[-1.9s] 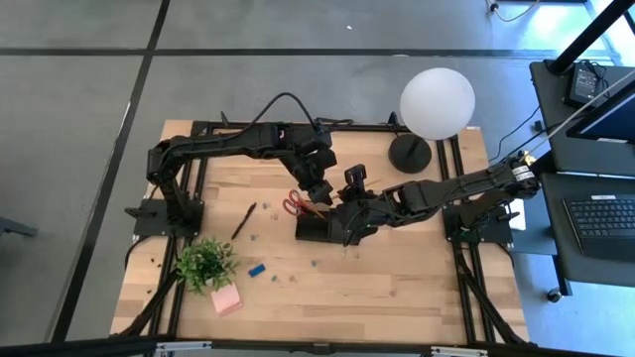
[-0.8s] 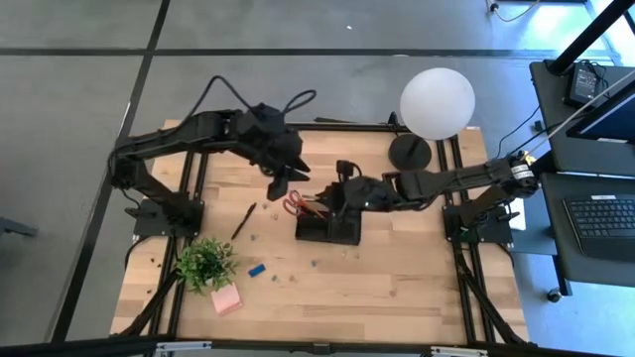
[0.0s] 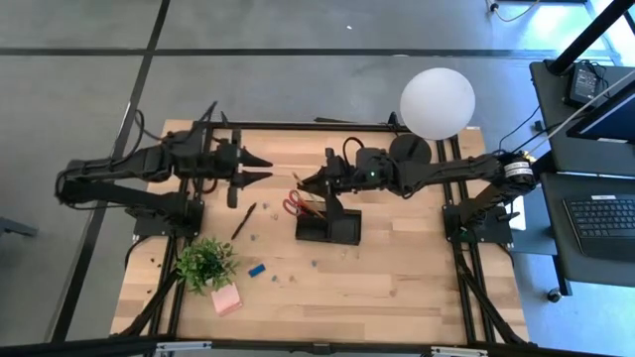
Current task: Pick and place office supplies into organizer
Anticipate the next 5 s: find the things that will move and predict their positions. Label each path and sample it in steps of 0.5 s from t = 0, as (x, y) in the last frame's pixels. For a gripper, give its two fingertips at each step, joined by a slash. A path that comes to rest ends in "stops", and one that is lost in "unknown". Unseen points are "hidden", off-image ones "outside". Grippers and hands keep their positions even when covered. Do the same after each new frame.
yellow pencil: (305, 187) (310, 190) (309, 196) (309, 204) stops
robot's left gripper: (273, 165)/(272, 172) (275, 173)/(275, 181) (277, 174)/(277, 181) (277, 174)/(277, 181) (277, 174)/(277, 181) (277, 174)/(277, 181) (268, 173)/(270, 181) (244, 189)/(250, 196) (250, 197)/(256, 202) (249, 204)/(255, 208) (248, 206)/(254, 211)
robot's right gripper: (298, 188)/(298, 186) (307, 189)/(307, 186) (301, 194)/(302, 191) (300, 201)/(301, 198) (300, 201)/(300, 199) (313, 192)/(314, 187) (334, 195)/(336, 183) (338, 186)/(341, 176) stops

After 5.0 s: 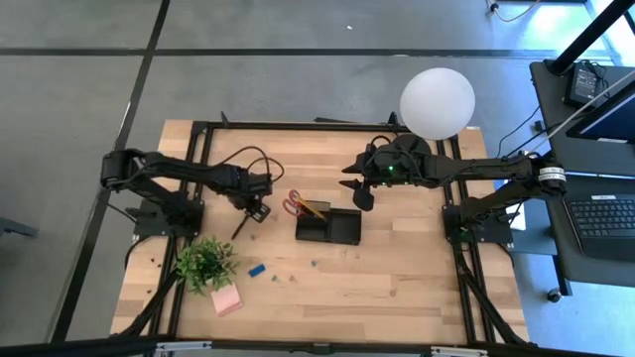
black pen: (244, 221) (242, 220) (240, 218) (237, 216) (242, 201) (276, 164) (313, 166) (313, 184) (316, 192) stops
robot's left gripper: (248, 206)/(254, 211) (247, 209)/(251, 212) (249, 208)/(252, 210) (246, 207)/(248, 209) (253, 190)/(255, 192) (282, 155)/(284, 157) (316, 155)/(317, 158) (309, 176)/(309, 179) (315, 182)/(316, 185) stops
robot's right gripper: (340, 182)/(342, 172) (340, 182)/(342, 172) (340, 183)/(342, 172) (340, 183)/(342, 172) (340, 183)/(342, 172) (337, 187)/(338, 176) (335, 192)/(336, 182) (341, 193)/(341, 183) (334, 187)/(335, 177) (331, 199)/(330, 188) (321, 199)/(321, 188)

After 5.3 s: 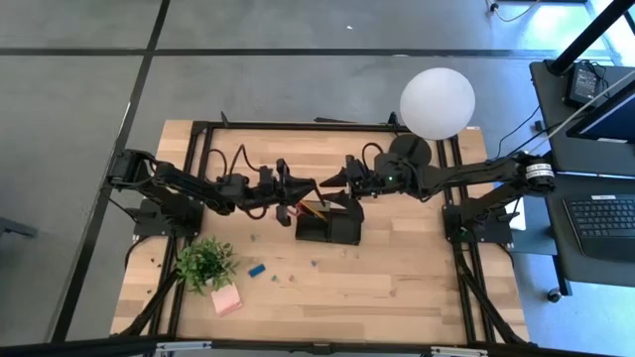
black pen: (319, 193) (319, 190) (319, 190) (319, 191) (319, 191) (316, 194) (312, 197) (309, 200) (308, 205) stops
robot's left gripper: (315, 182)/(316, 185) (314, 178)/(315, 181) (314, 178)/(315, 181) (314, 178)/(315, 181) (314, 177)/(315, 182) (314, 176)/(315, 187) (289, 172)/(288, 185) (283, 173)/(282, 185) stops
robot's right gripper: (320, 197)/(320, 186) (318, 195)/(318, 184) (311, 193)/(311, 182) (311, 190)/(311, 186) (311, 190)/(311, 187) (312, 191)/(312, 188) (311, 194)/(311, 191) (303, 202)/(303, 199) (303, 207)/(303, 204) (306, 210)/(306, 207) (306, 211)/(306, 206)

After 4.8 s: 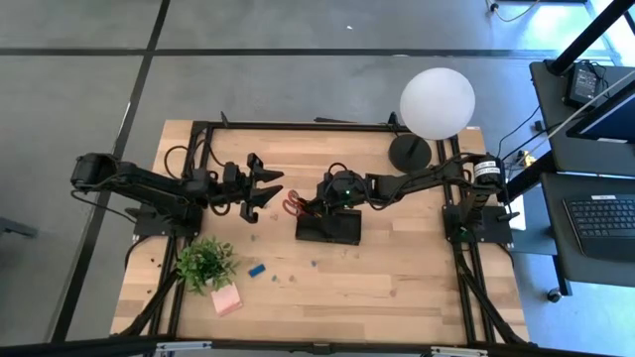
blue eraser: (256, 270) (256, 270) (256, 270) (256, 270) (256, 270) hidden (256, 270) (256, 270) (264, 262) (283, 244) (303, 226)
robot's left gripper: (284, 174)/(283, 185) (284, 174)/(283, 185) (287, 179)/(286, 191) (283, 199)/(283, 211) (264, 230)/(265, 241) (257, 254)/(261, 264) (257, 266)/(262, 275) (255, 267)/(258, 275) (255, 269)/(257, 274) (261, 262)/(263, 266) (298, 226)/(299, 230)
robot's right gripper: (306, 210)/(306, 207) (307, 210)/(307, 203) (318, 191)/(319, 183) (327, 195)/(328, 188) (333, 182)/(334, 175) (339, 179)/(340, 171) (340, 174)/(341, 167) (339, 174)/(341, 167) (339, 174)/(341, 167) (339, 174)/(341, 167) (352, 175)/(353, 167)

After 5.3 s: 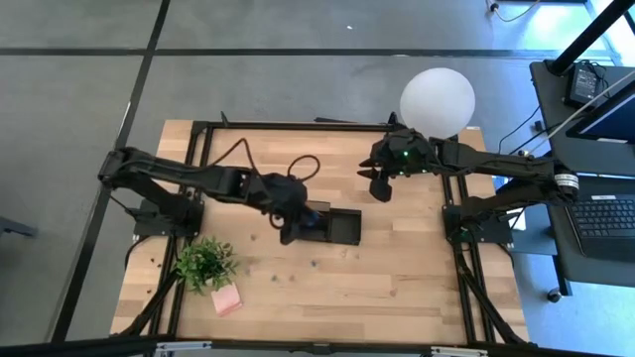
blue eraser: (315, 215) (316, 227) (314, 228) (312, 227) (312, 228) (312, 228) hidden hidden hidden hidden (309, 226)
black desk organizer: (328, 224) (328, 224) (328, 224) (325, 218) (324, 216) (322, 216) stops
robot's left gripper: (314, 215)/(315, 220) (317, 229)/(317, 233) (313, 228)/(313, 232) (311, 230)/(311, 234) (311, 230)/(311, 235) (311, 226)/(311, 231) (307, 223)/(307, 228) (307, 223)/(307, 228) (307, 222)/(307, 229) (310, 225)/(310, 233) (282, 236)/(283, 244)
robot's right gripper: (358, 173)/(359, 166) (358, 174)/(360, 167) (358, 174)/(360, 166) (358, 174)/(360, 166) (357, 184)/(358, 177) (356, 198)/(356, 191) (355, 198)/(355, 191) (355, 198)/(355, 191) (355, 198)/(355, 191) (355, 198)/(355, 191) (355, 192)/(355, 185)

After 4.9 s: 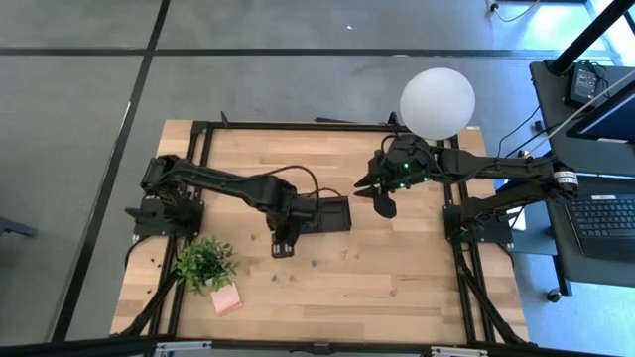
robot's left gripper: (286, 232)/(286, 239) (268, 272)/(269, 280) (241, 306)/(244, 315) (221, 309)/(225, 320) (231, 306)/(234, 316) (232, 305)/(234, 314) (233, 310)/(235, 317) (234, 312)/(235, 316) (236, 317)/(236, 317) (236, 322)/(236, 322) (235, 316)/(235, 316)
robot's right gripper: (355, 195)/(355, 187) (353, 187)/(354, 179) (347, 181)/(348, 173) stops

